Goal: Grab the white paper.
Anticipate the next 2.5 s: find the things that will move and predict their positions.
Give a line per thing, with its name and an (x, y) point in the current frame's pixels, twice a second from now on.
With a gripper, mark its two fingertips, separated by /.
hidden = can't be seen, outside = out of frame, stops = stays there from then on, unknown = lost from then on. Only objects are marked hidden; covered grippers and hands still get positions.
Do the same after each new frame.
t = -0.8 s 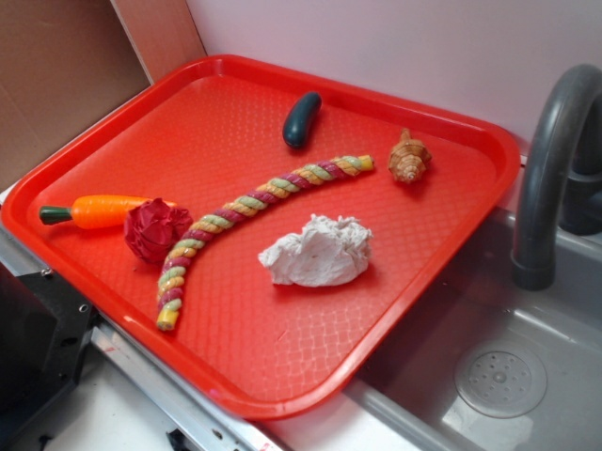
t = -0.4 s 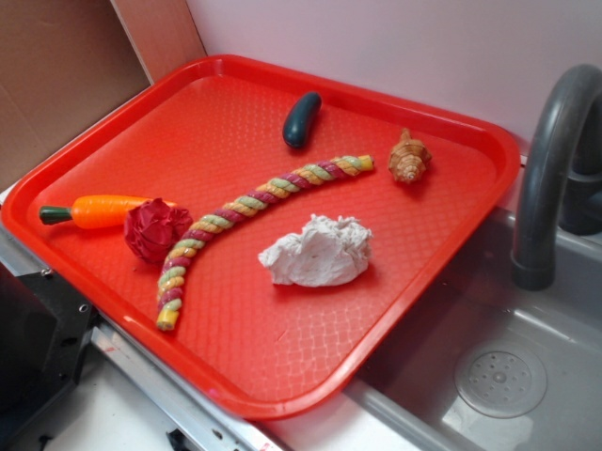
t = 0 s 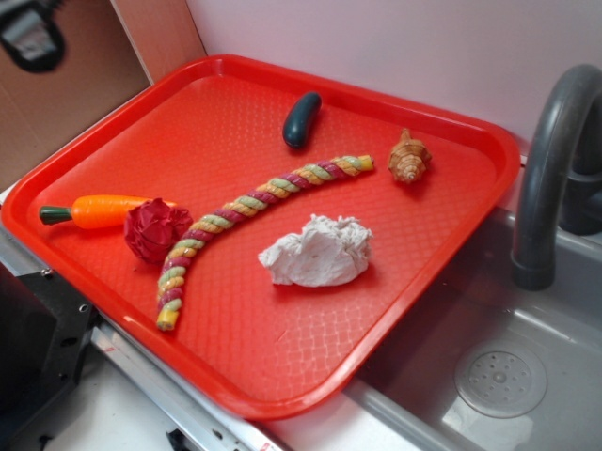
crumpled white paper: (318, 253) (318, 253) (318, 253) (315, 249) (303, 230) (291, 211)
robot's right gripper: (38, 6)/(55, 56) (230, 103)/(236, 180) (303, 178)/(302, 253) (313, 229)/(297, 302) (312, 248)/(304, 294) (290, 227)/(288, 251)

